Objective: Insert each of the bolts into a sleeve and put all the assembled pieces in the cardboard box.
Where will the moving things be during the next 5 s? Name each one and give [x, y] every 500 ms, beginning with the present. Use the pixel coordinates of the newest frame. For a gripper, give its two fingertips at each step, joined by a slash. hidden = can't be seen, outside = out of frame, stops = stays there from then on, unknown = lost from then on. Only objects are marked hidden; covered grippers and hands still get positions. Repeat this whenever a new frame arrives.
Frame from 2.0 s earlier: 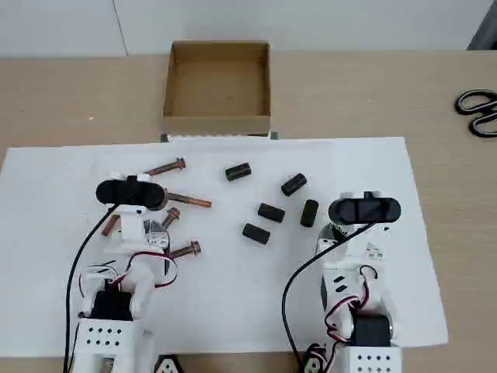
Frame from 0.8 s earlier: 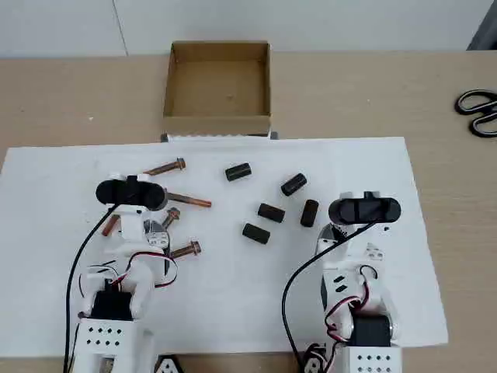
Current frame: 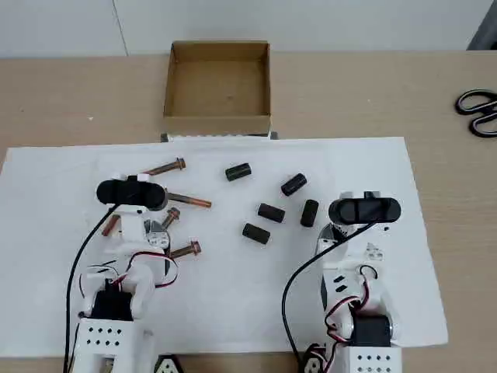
left gripper: [144, 218]/[150, 218] [135, 209]/[142, 209] [111, 200]/[119, 200] [95, 197]/[103, 196] [103, 197]/[111, 197] [112, 198]/[120, 199] [116, 201]/[124, 201] stops
right gripper: [332, 224]/[340, 222] [332, 224]/[340, 222] [330, 224]/[337, 222] [321, 220]/[329, 219] [309, 212]/[319, 210] [298, 204]/[310, 201] [287, 206]/[311, 200] [290, 209]/[320, 202] [295, 212]/[322, 207] [299, 213]/[322, 210] [303, 213]/[321, 211]

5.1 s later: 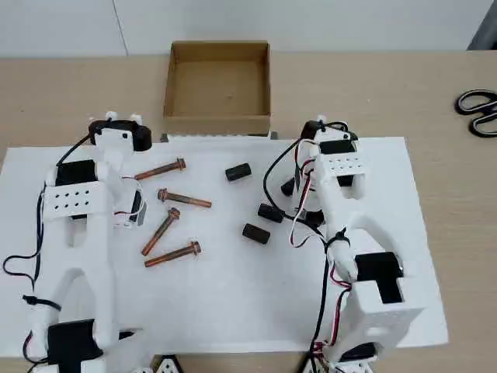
black sleeve: [313, 213] [312, 193] hidden [358, 244] [368, 259] [368, 258] [368, 258] [370, 249] [357, 229] [334, 212] [283, 208]
copper-coloured bolt: [161, 169] [161, 169] [161, 169] [161, 169] [161, 169] [161, 169] hidden hidden hidden [154, 183] hidden
left gripper: [118, 202]/[126, 203] [122, 194]/[130, 196] [131, 173]/[139, 179] [138, 154]/[151, 170] [154, 158]/[167, 175] [157, 161]/[168, 177] [162, 164]/[168, 174] [161, 143]/[167, 152] [153, 155]/[163, 159] [152, 162]/[164, 161] [171, 157]/[184, 153]
right gripper: [304, 213]/[321, 211] [312, 196]/[329, 195] [332, 205]/[349, 207] [349, 241]/[366, 244] [360, 255]/[377, 258] [360, 255]/[377, 258] [360, 255]/[377, 258] [362, 246]/[379, 249] [349, 229]/[366, 230] [326, 215]/[344, 213] [274, 215]/[292, 208]

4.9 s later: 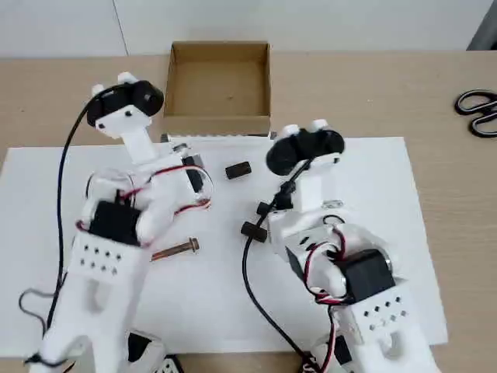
black sleeve: [287, 207] [266, 211] [262, 223] [253, 235] [243, 242] [242, 240] [241, 239] [235, 246] [238, 240] stops
copper-coloured bolt: hidden [185, 190] [182, 197] [181, 200] [195, 197] [211, 207] [214, 212] [217, 215] [224, 232] [229, 235] [235, 238]
left gripper: [171, 152]/[184, 148] [170, 177]/[185, 171] [166, 187]/[181, 179] [165, 190]/[180, 182] [178, 189]/[194, 180] [193, 195]/[210, 186] [196, 200]/[214, 193] [203, 201]/[219, 195] [210, 221]/[226, 216] [202, 215]/[226, 214] [195, 209]/[225, 212]
right gripper: [278, 214]/[296, 207] [259, 219]/[276, 210] [254, 226]/[271, 216] [247, 237]/[263, 227] [238, 249]/[252, 236] [236, 247]/[251, 235] [235, 246]/[250, 234] [229, 253]/[244, 241] [232, 247]/[247, 235] stops

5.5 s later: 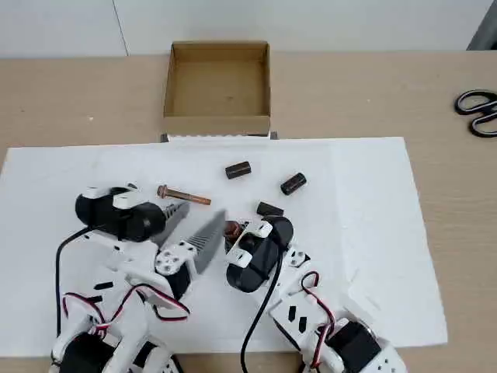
black sleeve: [241, 242] [253, 194] [253, 105] [244, 65] hidden hidden hidden [246, 109] stops
copper-coloured bolt: [240, 242] [255, 195] [254, 108] [246, 70] hidden hidden hidden [257, 79] stops
left gripper: [187, 203]/[225, 210] [161, 203]/[169, 203] [146, 202]/[153, 202] [140, 202]/[147, 202] [140, 202]/[147, 202] [140, 202]/[147, 202] [139, 204]/[146, 204] [135, 212]/[142, 212] stops
right gripper: [232, 246]/[248, 234] [246, 199]/[262, 189] [245, 110]/[261, 104] [237, 70]/[253, 65] [234, 75]/[251, 69] [236, 88]/[257, 78] [237, 112]/[262, 99] [240, 183]/[262, 168] [239, 224]/[259, 206] [243, 238]/[259, 218] [248, 240]/[258, 223]

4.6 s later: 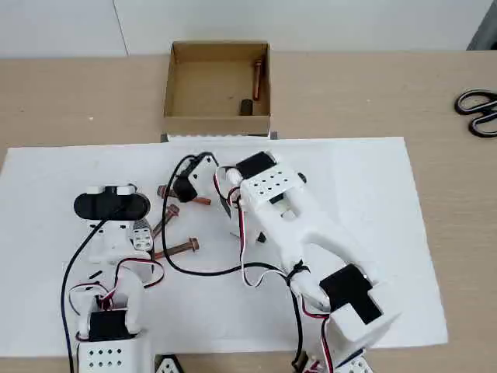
black sleeve: [255, 232] hidden hidden hidden hidden hidden [360, 227] [360, 227] [360, 227] hidden hidden
copper-coloured bolt: [120, 207] [120, 207] [120, 207] hidden [120, 207] [120, 207] [120, 207] [120, 207] [120, 207] [119, 196] [119, 182]
left gripper: [133, 215]/[141, 215] [133, 215]/[141, 215] [132, 215]/[140, 215] [125, 205]/[134, 205] [116, 188]/[128, 190] [113, 185]/[130, 192] [110, 187]/[130, 197] [111, 195]/[130, 206] [116, 197]/[128, 203] [118, 186]/[128, 191] [118, 173]/[128, 178]
right gripper: [244, 240]/[259, 220] [249, 239]/[258, 224] [259, 229]/[269, 215] [292, 215]/[304, 202] [330, 216]/[344, 205] [344, 225]/[358, 215] [353, 231]/[367, 221] [353, 231]/[367, 221] [353, 231]/[367, 221] [348, 224]/[363, 215] [342, 216]/[357, 207]

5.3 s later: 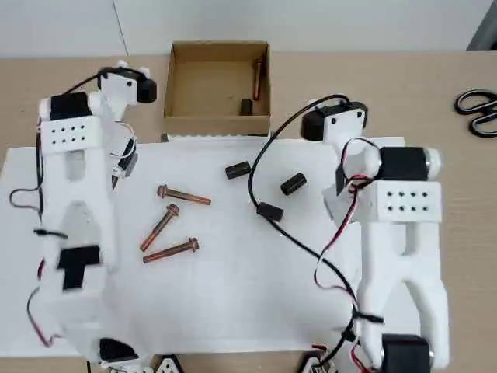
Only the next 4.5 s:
black sleeve: hidden hidden hidden [264, 225] [246, 241] [237, 245] [235, 242] [236, 242] hidden [238, 243]
copper-coloured bolt: [119, 173] [127, 215] hidden [146, 207] [176, 201] [201, 210] [212, 218] [221, 229] [227, 243] [237, 245]
left gripper: [118, 165]/[128, 170] [131, 196]/[142, 199] [145, 191]/[158, 191] [138, 196]/[153, 189] [160, 194]/[175, 184] [182, 201]/[198, 191] [193, 208]/[209, 199] [204, 220]/[220, 211] [210, 234]/[228, 228] [214, 236]/[237, 244]
right gripper: [339, 211]/[353, 202] [335, 235]/[350, 225] [292, 233]/[308, 222] [253, 230]/[270, 220] [239, 248]/[254, 236] [231, 252]/[246, 239] stops

